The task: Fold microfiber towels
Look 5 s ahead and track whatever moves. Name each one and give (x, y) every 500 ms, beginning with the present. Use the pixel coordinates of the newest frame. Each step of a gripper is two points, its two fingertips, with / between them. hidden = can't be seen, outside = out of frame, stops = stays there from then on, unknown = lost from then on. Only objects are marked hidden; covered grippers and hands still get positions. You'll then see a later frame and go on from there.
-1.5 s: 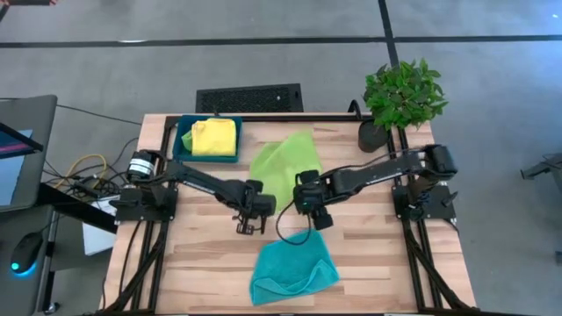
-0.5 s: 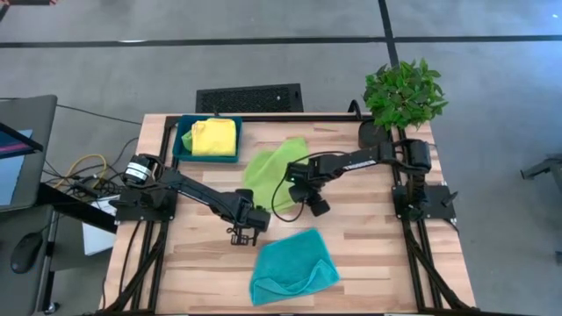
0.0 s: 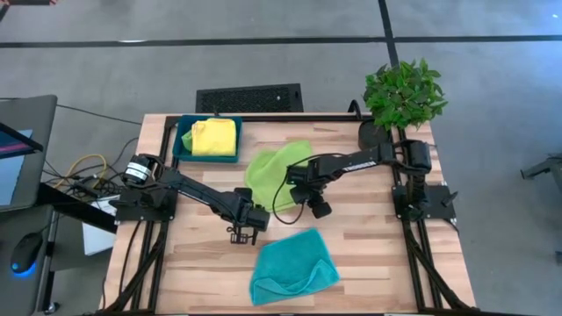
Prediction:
robot's left gripper: (245, 218)/(245, 218) (245, 219)/(245, 219) (244, 220)/(244, 220) (244, 220)/(244, 220) (245, 221)/(245, 221) (245, 222)/(245, 222) (245, 223)/(245, 223) (245, 223)/(245, 223) (247, 218)/(247, 218) (246, 214)/(246, 214) (248, 202)/(248, 202)
robot's right gripper: (310, 205)/(306, 198) (314, 208)/(311, 201) (323, 212)/(321, 206) (320, 211)/(319, 205) (318, 213)/(316, 207) (324, 217)/(322, 211) (326, 216)/(324, 210) (324, 217)/(322, 210) (320, 208)/(320, 207) (323, 209)/(323, 208) (318, 190)/(318, 190)

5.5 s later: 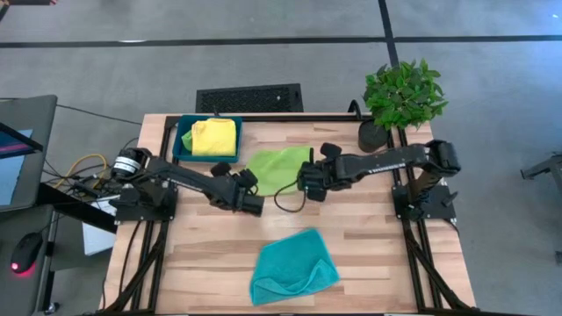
light green microfiber towel: (278, 171) (278, 170) (278, 169) (278, 169) (278, 169) (278, 168) (278, 168) (278, 168) (282, 167) (292, 167) (290, 173)
robot's left gripper: (239, 179)/(239, 179) (240, 164)/(240, 164) (242, 156)/(244, 160) (243, 170)/(246, 177) (248, 192)/(248, 200) (247, 187)/(248, 194) (246, 180)/(247, 187) (245, 178)/(246, 185) (249, 182)/(249, 183) (274, 180)/(274, 180) (279, 173)/(279, 173)
robot's right gripper: (316, 167)/(316, 167) (314, 155)/(314, 154) (312, 158)/(314, 154) (311, 167)/(315, 158) (308, 194)/(310, 182) (306, 203)/(307, 192) (305, 203)/(307, 192) (305, 203)/(307, 192) (308, 203)/(310, 192) (311, 203)/(313, 192) (312, 199)/(314, 188)

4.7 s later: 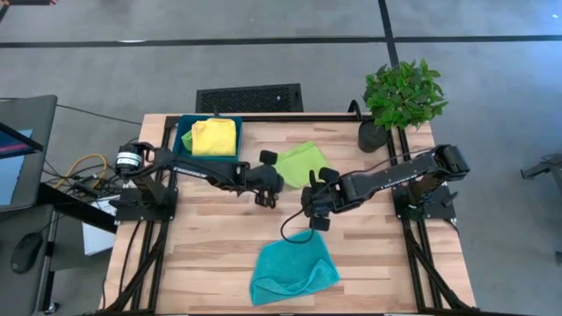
light green microfiber towel: (297, 168) (285, 176) (272, 184) (268, 189) (277, 188) (283, 186) (287, 184) stops
robot's left gripper: (280, 176)/(280, 176) (270, 179)/(270, 179) (236, 202)/(236, 202) (236, 192)/(236, 192) (268, 190)/(268, 190) (280, 184)/(280, 184) (291, 178)/(291, 178) (293, 178)/(293, 178) (294, 169)/(292, 175) (294, 173)/(292, 178) (277, 178)/(276, 183)
robot's right gripper: (312, 204)/(314, 193) (311, 190)/(314, 180) (311, 188)/(315, 178) (311, 196)/(314, 186) stops

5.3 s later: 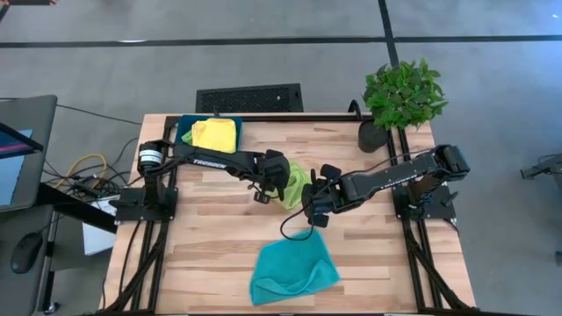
robot's left gripper: (278, 177)/(277, 182) (280, 176)/(279, 181) (283, 173)/(281, 179) (298, 190)/(296, 195) (296, 182)/(294, 188) (278, 182)/(277, 187) (275, 181)/(274, 186) (281, 174)/(279, 179) (288, 165)/(286, 170) (274, 170)/(273, 175) (265, 175)/(263, 180)

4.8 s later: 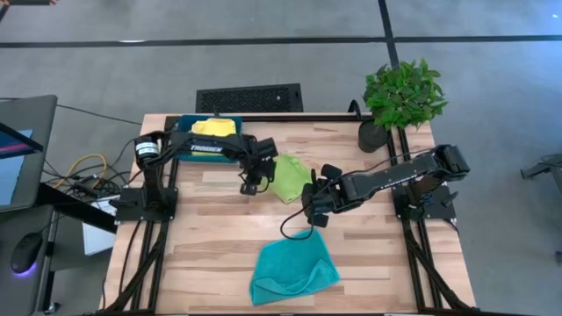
light green microfiber towel: (286, 178) (286, 178) (284, 177) (271, 173) (258, 167) (242, 163) (230, 156) (221, 147) (212, 138) (208, 134) (208, 134)
robot's left gripper: (262, 178)/(260, 182) (267, 173)/(265, 178) (263, 177)/(261, 181) (252, 176)/(252, 176) (237, 161)/(237, 161) (227, 150)/(227, 150) (219, 139)/(219, 139) (205, 130)/(205, 130) (194, 121)/(194, 121) (198, 124)/(198, 125) (194, 116)/(197, 122)

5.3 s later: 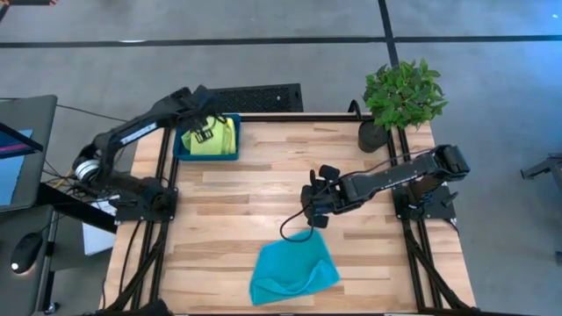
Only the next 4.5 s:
teal microfiber towel: (293, 269) (293, 269) (293, 269) (293, 269) (293, 269) (293, 268) (293, 268) (293, 266) (290, 260) (288, 253)
robot's left gripper: (195, 112)/(199, 118) (229, 173)/(230, 180) (245, 219)/(244, 226) (248, 229)/(248, 237) (250, 234)/(250, 241) (251, 234)/(250, 241) (251, 234)/(250, 241) (251, 233)/(251, 240) (266, 216)/(266, 223) (279, 224)/(278, 231)
robot's right gripper: (310, 199)/(313, 189) (322, 238)/(319, 226) (316, 251)/(313, 240) (310, 234)/(310, 224) (311, 231)/(311, 222) (312, 231)/(311, 223) (309, 236)/(308, 227) (309, 230)/(309, 229) (301, 220)/(301, 220) (298, 214)/(298, 214)

